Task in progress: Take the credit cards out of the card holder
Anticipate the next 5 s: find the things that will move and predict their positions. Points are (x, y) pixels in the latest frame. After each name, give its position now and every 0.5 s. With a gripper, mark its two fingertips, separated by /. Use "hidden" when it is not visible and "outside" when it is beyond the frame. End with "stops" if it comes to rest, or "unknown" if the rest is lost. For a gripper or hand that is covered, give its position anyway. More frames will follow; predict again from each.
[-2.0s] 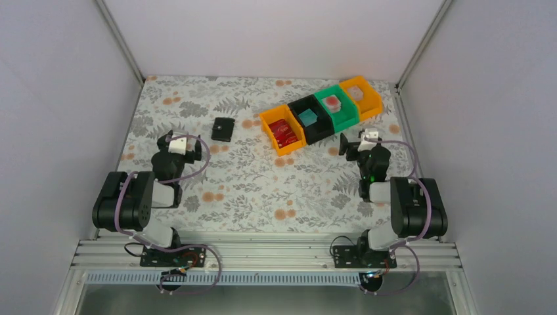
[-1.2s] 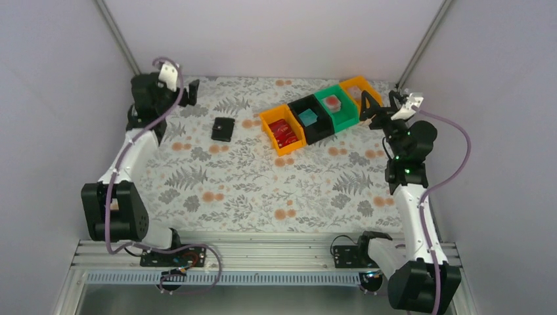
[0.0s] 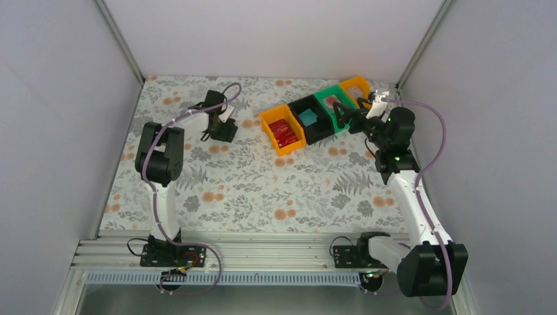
black card holder: (225, 131) (223, 131) (221, 135) (226, 111) (230, 114) (232, 114) (238, 105) (235, 101) (236, 103) (235, 126) (233, 130)
robot's left gripper: (211, 126)/(233, 136) (212, 130)/(226, 137) (212, 132)/(224, 140) (213, 110)/(224, 124) (215, 114)/(225, 129) (203, 100)/(220, 127) (211, 93)/(219, 126) (224, 104)/(226, 118) (226, 110)/(227, 114) (221, 129)/(222, 134) (220, 132)/(222, 136)
robot's right gripper: (334, 103)/(357, 99) (333, 103)/(356, 99) (311, 101)/(331, 94) (249, 103)/(261, 96) (229, 117)/(236, 115) (237, 119)/(239, 118) (249, 106)/(250, 103) (244, 106)/(245, 102) (243, 122)/(248, 98) (234, 121)/(240, 88) (226, 131)/(226, 127)

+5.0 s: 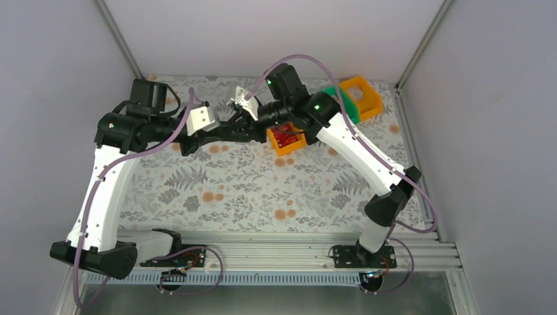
black card holder: (233, 131) (248, 108) (245, 94) (238, 92) (229, 88) (221, 83) (225, 90) (229, 96) (227, 106) (228, 122) (227, 128)
robot's left gripper: (220, 132)/(222, 136) (214, 92)/(226, 121) (229, 81)/(232, 104) (235, 95)/(235, 98) (227, 88)/(229, 91) (221, 87)/(223, 90) (221, 89)/(224, 91) (223, 97)/(225, 99) (218, 102)/(221, 105) (223, 120)/(223, 125) (223, 136)/(223, 140)
robot's right gripper: (226, 131)/(226, 128) (247, 109)/(249, 104) (248, 90)/(249, 85) (236, 90)/(238, 85) (252, 73)/(270, 61) (226, 94)/(240, 84) (231, 88)/(239, 82) (257, 82)/(258, 82) (260, 119)/(279, 89) (243, 127)/(249, 100) (247, 131)/(249, 113)

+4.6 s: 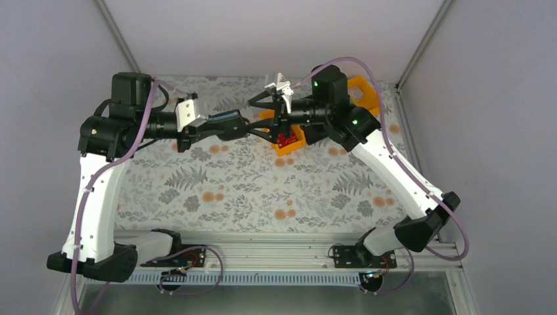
black card holder: (228, 124) (227, 129) (227, 134) (230, 130) (235, 115) (232, 106) (232, 104) (235, 104) (232, 103) (229, 104) (226, 106)
robot's left gripper: (223, 124)/(223, 128) (223, 136)/(223, 140) (225, 135)/(225, 139) (224, 136)/(225, 142) (210, 99)/(227, 129) (214, 98)/(233, 119) (203, 94)/(225, 114) (202, 91)/(224, 114) (217, 89)/(238, 110) (211, 88)/(233, 109) (200, 90)/(219, 108)
robot's right gripper: (245, 128)/(249, 103) (247, 132)/(248, 114) (242, 140)/(242, 124) (234, 141)/(234, 137) (245, 111)/(248, 110) (233, 108)/(236, 107) (230, 109)/(233, 108) (239, 106)/(242, 106) (233, 107)/(237, 106) (235, 108)/(238, 107) (241, 105)/(244, 104)

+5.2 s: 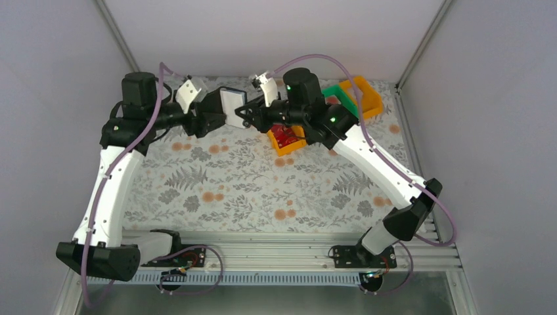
black card holder: (224, 108) (226, 121) (223, 121) (223, 121) (223, 121) (224, 120) (222, 121) (220, 130) (217, 133) (224, 123) (228, 120)
robot's left gripper: (211, 96)/(225, 117) (223, 118)/(223, 119) (222, 115)/(223, 116) (222, 114)/(222, 115) (221, 113)/(222, 114) (221, 113)/(221, 113) (221, 113)/(221, 114) (200, 104)/(220, 128) (204, 105)/(220, 133) (205, 109)/(215, 138) (220, 107)/(234, 132)
robot's right gripper: (237, 111)/(239, 109) (239, 130)/(245, 118) (248, 142)/(258, 119) (242, 136)/(249, 120) (236, 128)/(243, 115) (227, 139)/(239, 117) (230, 129)/(235, 120) (229, 132)/(231, 130) (230, 135)/(232, 134) (238, 121)/(241, 120) (234, 120)/(236, 119)

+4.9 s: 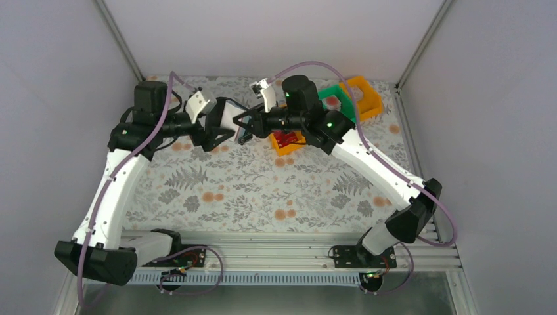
black card holder: (228, 119) (229, 122) (231, 126) (231, 130) (231, 131) (231, 131) (232, 131) (234, 131) (235, 132) (236, 138) (232, 140)
red credit card: hidden (236, 131) (236, 132) (237, 136) (237, 136) (237, 135) (238, 135) (240, 136) (241, 136) (239, 144) (235, 143)
robot's left gripper: (220, 108)/(234, 133) (230, 122)/(233, 127) (232, 129)/(233, 132) (232, 134)/(233, 137) (232, 134)/(232, 137) (232, 133)/(232, 136) (209, 108)/(219, 119) (229, 123)/(234, 134) (228, 128)/(231, 136) (229, 131)/(231, 140) (229, 134)/(229, 135)
robot's right gripper: (234, 120)/(236, 118) (232, 121)/(233, 119) (236, 136)/(244, 124) (242, 138)/(242, 136) (240, 138)/(241, 135) (238, 137)/(239, 134) (260, 120)/(262, 119) (259, 128)/(262, 127) (250, 136)/(252, 134) (247, 147)/(248, 144) (243, 146)/(243, 143)

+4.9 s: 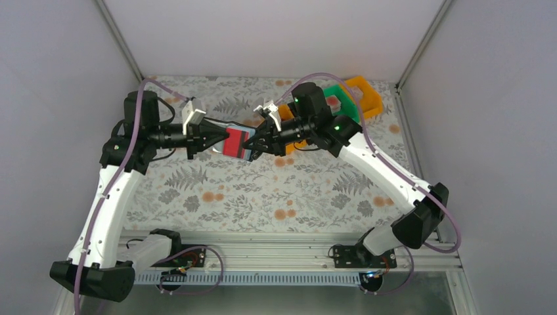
black card holder: (231, 139) (233, 142) (233, 144) (234, 144) (234, 143) (237, 140) (240, 140) (251, 135) (276, 117) (300, 99) (318, 84)
robot's left gripper: (229, 133)/(229, 135) (228, 138)/(228, 139) (225, 138)/(225, 139) (223, 136)/(224, 142) (225, 136)/(225, 142) (223, 135)/(223, 135) (219, 135)/(219, 136) (225, 136)/(225, 142) (212, 127)/(213, 128) (219, 121)/(219, 123) (237, 124)/(237, 125)
robot's right gripper: (243, 146)/(243, 143) (242, 150)/(242, 145) (245, 151)/(245, 148) (247, 151)/(247, 149) (247, 151)/(247, 148) (247, 146)/(247, 144) (251, 145)/(251, 143) (251, 147)/(250, 145) (274, 133)/(274, 132) (307, 116)/(308, 116) (321, 75)/(323, 75)

